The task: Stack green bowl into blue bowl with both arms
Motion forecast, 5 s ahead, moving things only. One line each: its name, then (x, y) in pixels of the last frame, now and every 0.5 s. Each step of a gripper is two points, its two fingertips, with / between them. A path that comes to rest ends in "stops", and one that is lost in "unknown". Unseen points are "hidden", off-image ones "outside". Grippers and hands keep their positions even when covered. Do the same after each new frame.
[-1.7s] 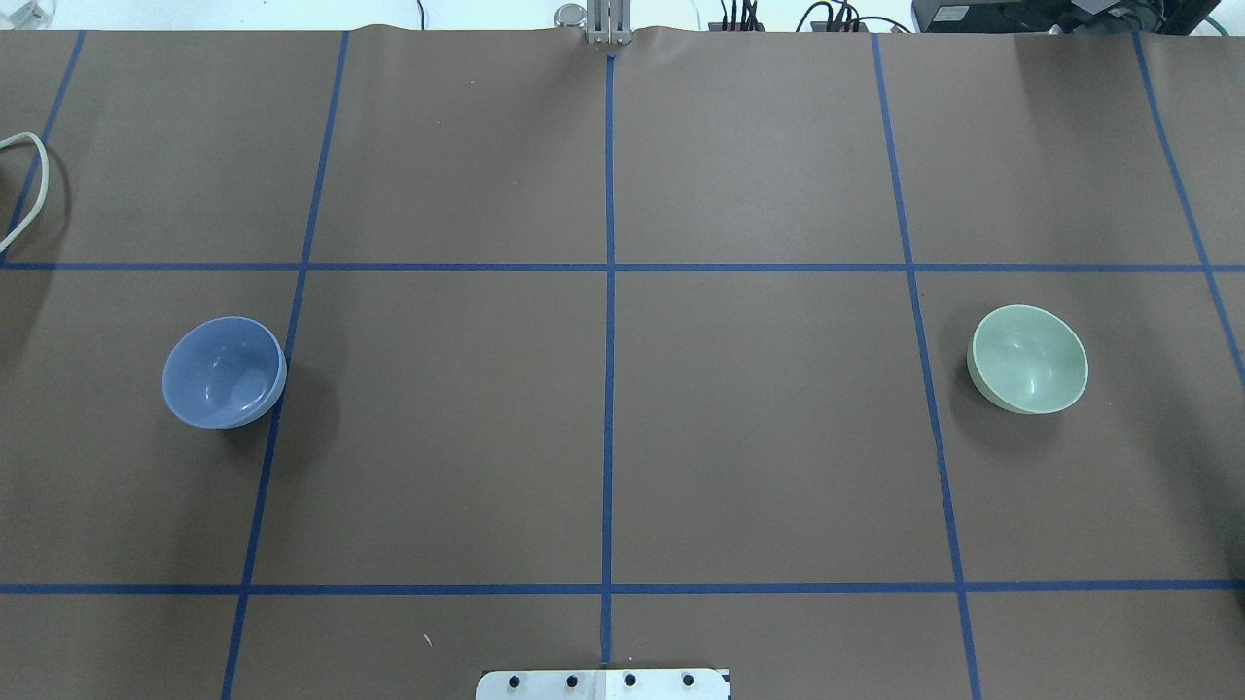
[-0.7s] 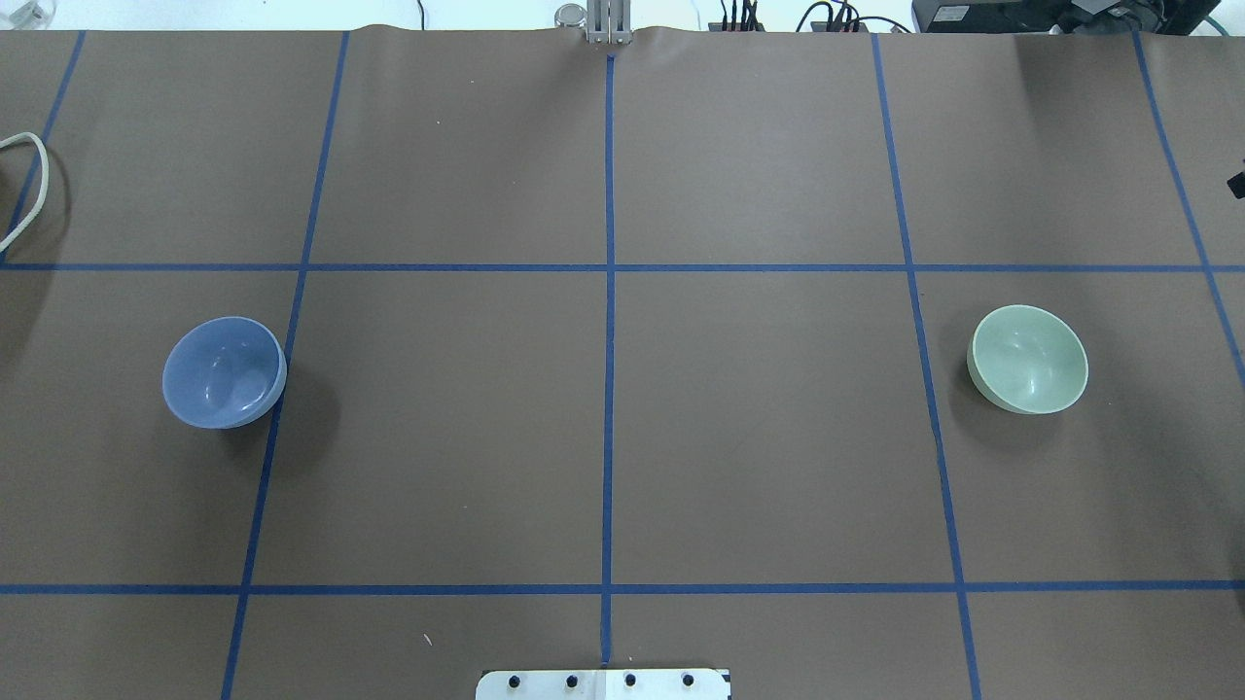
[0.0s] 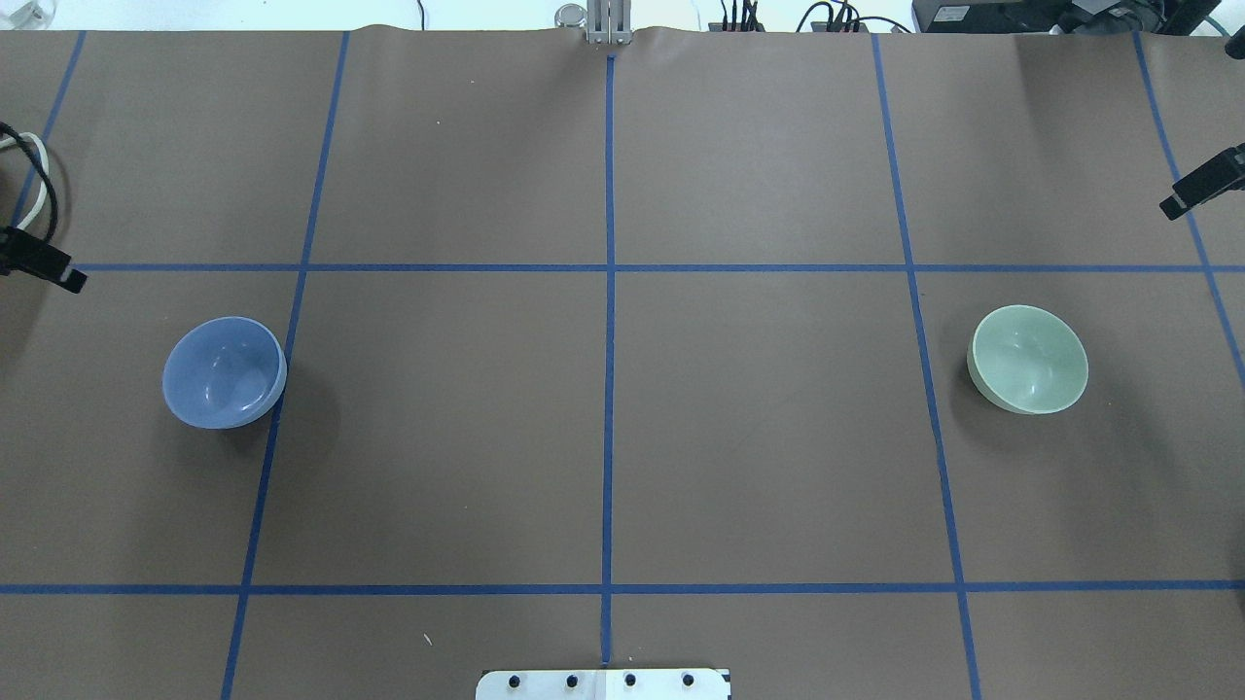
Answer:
blue bowl: (226, 373) (225, 373) (224, 367) (255, 343) (395, 311) (496, 315) (574, 334) (619, 349) stops
robot's left gripper: (11, 267)/(76, 284) (129, 303)/(185, 321) (181, 327)/(213, 339) (217, 325)/(220, 326) (335, 300)/(337, 300) (500, 324)/(503, 323) (561, 341)/(564, 341) (563, 355)/(566, 355) (552, 348)/(582, 348) (451, 290)/(523, 284) (189, 228)/(261, 243)
robot's right gripper: (1169, 211)/(1234, 182) (1165, 212)/(1229, 184) (1164, 212)/(1229, 184) (1164, 211)/(1229, 183) (1163, 211)/(1228, 184) (1159, 211)/(1224, 184) (1154, 212)/(1220, 186) (1154, 212)/(1220, 186) (1154, 212)/(1220, 186) (1151, 214)/(1217, 188) (1125, 222)/(1191, 198)

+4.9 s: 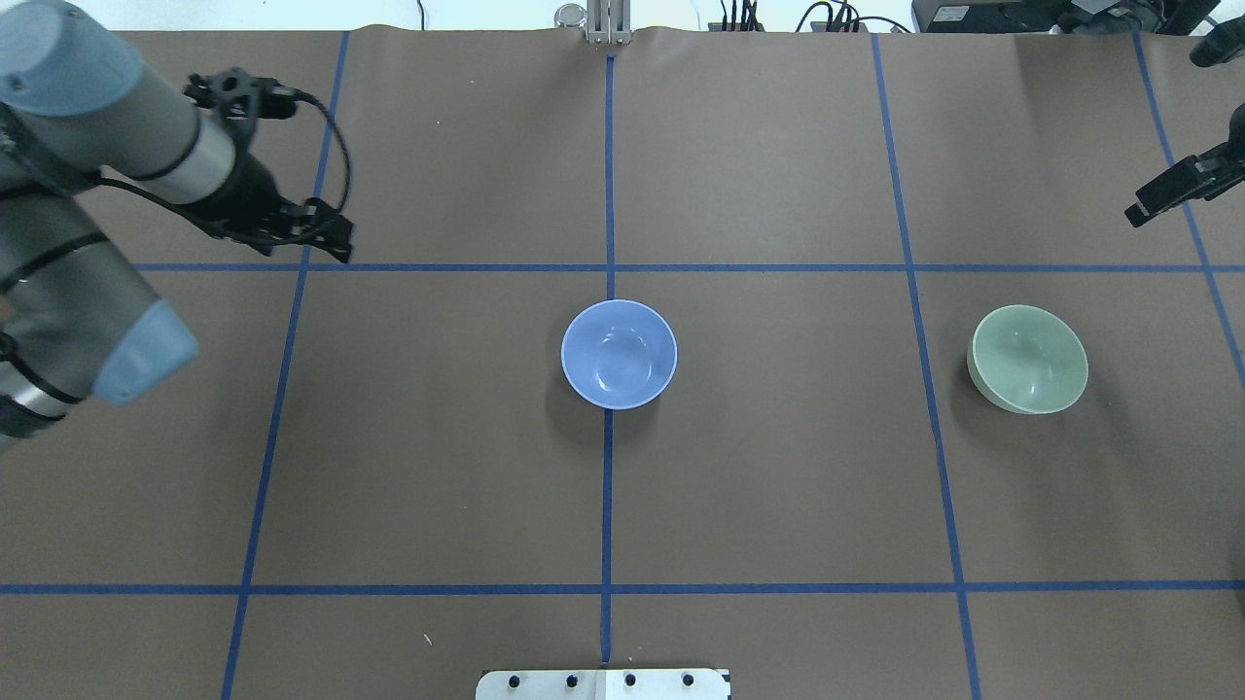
green bowl: (1027, 360) (1027, 360) (1027, 360) (1027, 360) (1027, 360) (1026, 358) (1023, 350) (950, 290) (825, 244) (660, 277) (622, 329)
robot's left gripper: (275, 247)/(346, 255) outside/(22, 215) outside outside outside outside outside outside outside stops
robot's right gripper: (1134, 219)/(1200, 193) (1093, 243)/(1158, 221) (1067, 281)/(1128, 260) (1059, 320)/(1117, 297) (1047, 348)/(1093, 327) (1051, 347)/(1068, 339) (1063, 333)/(1066, 332) (1011, 283)/(1013, 283) (870, 233)/(873, 233) (711, 287)/(714, 287) (677, 337)/(681, 337)

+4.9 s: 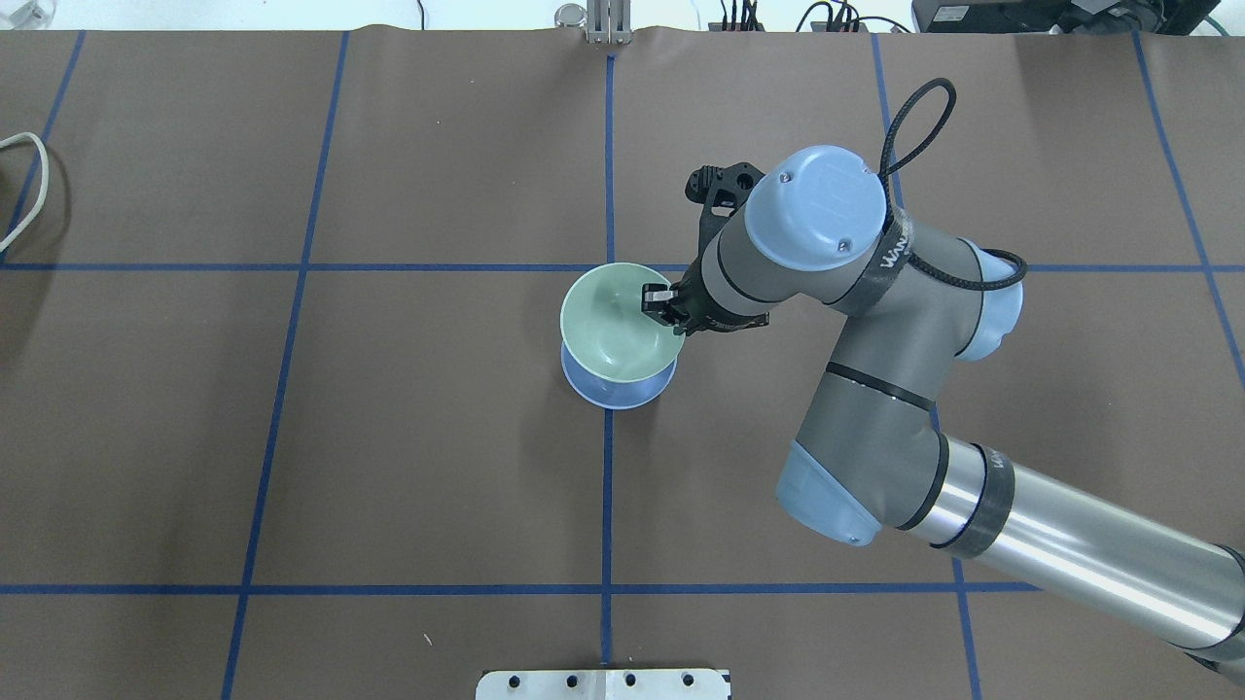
green bowl: (622, 323) (621, 343) stops
robot's right gripper: (680, 327)/(683, 328) (675, 349)/(679, 349) (673, 355)/(676, 355) (671, 357)/(674, 357) (671, 352)/(674, 352) (671, 352)/(674, 352) (656, 347)/(685, 348) (678, 272)/(751, 275) (885, 179)/(958, 171) (1158, 184)/(1230, 168) outside

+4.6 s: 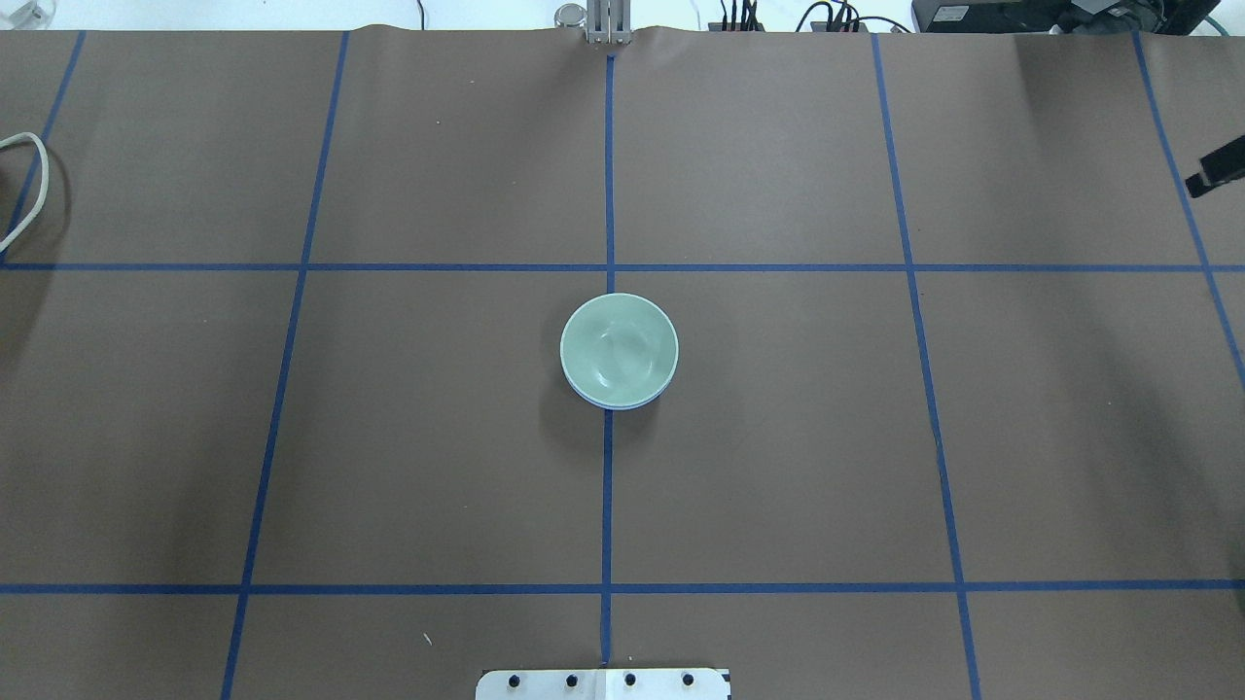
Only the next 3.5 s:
robot's right gripper: (1196, 191)/outside outside outside stops

